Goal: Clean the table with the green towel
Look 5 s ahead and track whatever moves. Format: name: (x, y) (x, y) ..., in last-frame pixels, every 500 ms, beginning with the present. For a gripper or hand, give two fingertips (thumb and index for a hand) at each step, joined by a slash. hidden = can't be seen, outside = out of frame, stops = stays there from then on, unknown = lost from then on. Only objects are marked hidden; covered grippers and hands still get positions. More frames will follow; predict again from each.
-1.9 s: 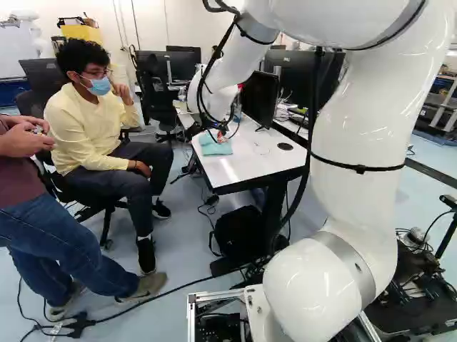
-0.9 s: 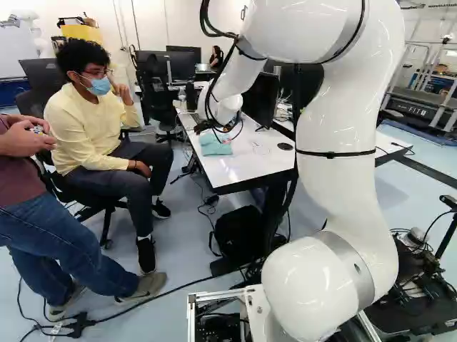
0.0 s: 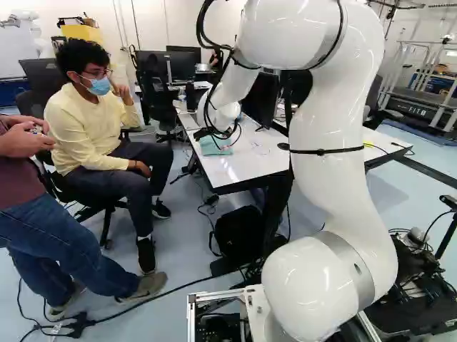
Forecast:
robot's right gripper: (198, 140)/(221, 137) (196, 133)/(218, 129) (193, 132)/(215, 128) (191, 134)/(214, 130) (191, 129)/(215, 124) (195, 134)/(220, 130) (203, 145)/(229, 145) (198, 147)/(225, 148) (197, 144)/(223, 145) (197, 144)/(223, 145) (196, 131)/(220, 131)

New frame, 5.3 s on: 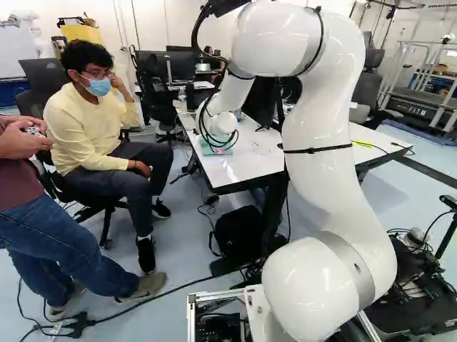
robot's right gripper: (198, 133)/(221, 133) (201, 138)/(223, 139) (199, 134)/(223, 135) (197, 132)/(222, 132) (193, 132)/(218, 128) (198, 149)/(224, 143) (203, 161)/(231, 157) (207, 158)/(236, 156) (205, 146)/(233, 145) (204, 144)/(231, 141) (203, 151)/(228, 147)

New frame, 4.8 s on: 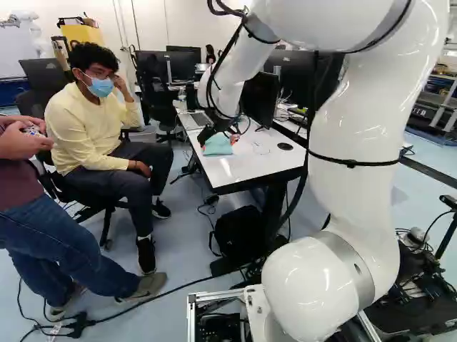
operator's left hand (as seen in image): (24, 125)/(52, 142) (25, 125)/(53, 142) (30, 124)/(53, 142) (28, 125)/(53, 142) (31, 128)/(52, 143) (32, 128)/(51, 143) (31, 128)/(51, 143) (31, 129)/(51, 144) (32, 131)/(50, 144) (30, 130)/(49, 144) (25, 128)/(49, 143)
robot's right gripper: (203, 149)/(230, 145) (201, 150)/(226, 145) (202, 145)/(226, 141) (201, 141)/(224, 137) (202, 142)/(226, 139) (201, 138)/(224, 133) (201, 136)/(223, 129) stops

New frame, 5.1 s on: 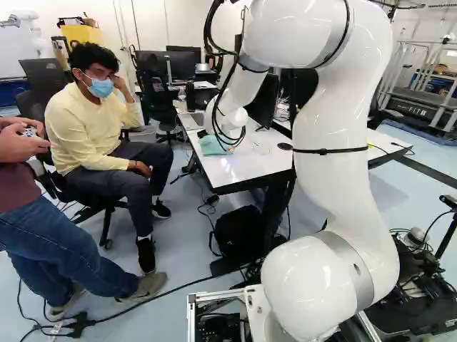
clear water bottle with blue label: (182, 99) (182, 99) (182, 99) (182, 99) (182, 99) (179, 97) (174, 94) (163, 90) (128, 83) (100, 92) (87, 108)
blue bottle cap: hidden hidden hidden hidden hidden hidden hidden (139, 151) (106, 118) hidden hidden
blue face mask: (101, 88) (101, 88) (101, 88) (101, 88) (102, 87) (99, 83) (93, 77) (86, 73) (74, 74) (63, 75) (56, 76)
seated person's left hand (as seen in image): (150, 170)/(149, 177) (150, 170)/(149, 177) (150, 170)/(149, 177) (150, 170)/(149, 177) (150, 170)/(149, 177) (148, 167)/(148, 173) (146, 161)/(146, 167) (137, 151)/(139, 155) (106, 121)/(110, 124) (75, 97)/(79, 100) (64, 89)/(68, 92)
seated person's right hand (as seen in image): (114, 83)/(111, 75) (114, 83)/(111, 75) (114, 83)/(111, 75) (114, 83)/(111, 75) (114, 83)/(112, 75) (127, 86)/(128, 79) (149, 90)/(154, 86) (161, 92)/(166, 90) (130, 81)/(126, 83) (104, 88)/(96, 94) (91, 102)/(85, 112)
robot's right gripper: (201, 136)/(223, 132) (205, 142)/(229, 140) (200, 144)/(224, 140) (203, 138)/(225, 131) (209, 133)/(229, 122) (212, 139)/(227, 122) (218, 143)/(227, 123) (228, 141)/(232, 120) (219, 144)/(223, 121) (200, 140)/(207, 119) (190, 135)/(203, 117)

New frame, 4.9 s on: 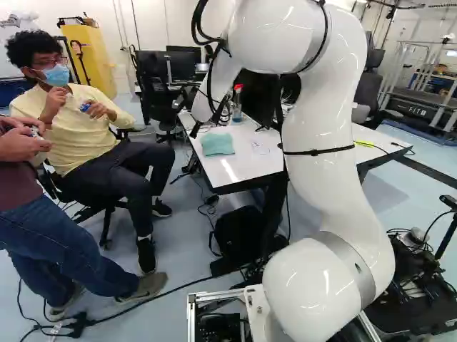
clear water bottle with blue label: (87, 108) (87, 110) (79, 109) (86, 101) (92, 93) (99, 85) (92, 86) (93, 84) (101, 79) stops
blue bottle cap: hidden hidden (50, 90) (50, 89) (51, 88) (51, 86) (55, 90) (68, 98) (82, 106) stops
blue face mask: (56, 76) (56, 76) (54, 76) (54, 79) (55, 82) (55, 85) (60, 85) (65, 84) stops
seated person's left hand (as seen in image): (64, 88)/(68, 92) (66, 90)/(70, 95) (61, 90)/(69, 98) (60, 90)/(67, 95) (60, 89)/(66, 92) (59, 88)/(65, 89) (63, 92)/(69, 95) (73, 100)/(78, 103) (85, 109)/(90, 111) stops
seated person's right hand (as seen in image): (91, 102)/(85, 112) (91, 104)/(86, 115) (83, 105)/(72, 114) (89, 99)/(79, 106) (96, 93)/(86, 99) (103, 87)/(94, 91) (97, 84)/(89, 89) (98, 82)/(92, 83) (104, 82)/(101, 75) stops
operator's left hand (as seen in image): (31, 131)/(51, 145) (31, 131)/(49, 145) (31, 133)/(48, 146) (28, 133)/(47, 147) (25, 133)/(46, 149) (21, 133)/(46, 150) stops
robot's right gripper: (192, 136)/(204, 117) (183, 128)/(199, 113) (177, 119)/(197, 105) (180, 111)/(203, 100) (189, 111)/(213, 101) (199, 120)/(224, 111) (213, 131)/(237, 124) (219, 137)/(244, 131) (212, 132)/(236, 127) (210, 133)/(234, 128) (209, 134)/(232, 130)

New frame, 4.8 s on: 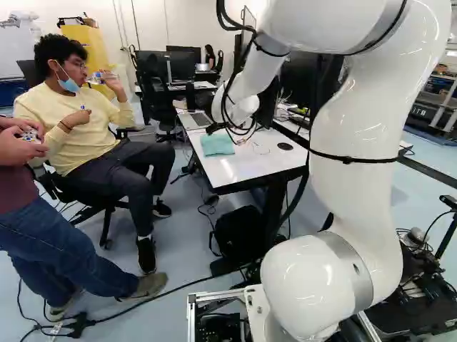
seated person's right hand (as seen in image): (105, 81)/(100, 71) (102, 81)/(96, 78) (100, 81)/(93, 84) (104, 80)/(95, 85) (109, 77)/(99, 81) (109, 77)/(99, 81) (109, 77)/(99, 81) (109, 77)/(100, 81) (109, 76)/(100, 81) (106, 78)/(100, 83) (103, 80)/(98, 85)
robot's right gripper: (209, 134)/(233, 129) (207, 134)/(231, 130) (205, 134)/(230, 130) (205, 133)/(230, 129) (205, 139)/(232, 135) (208, 152)/(235, 147) (206, 152)/(232, 147) (200, 140)/(224, 136) (194, 128)/(217, 124) (191, 120)/(214, 114) (190, 119)/(214, 113)

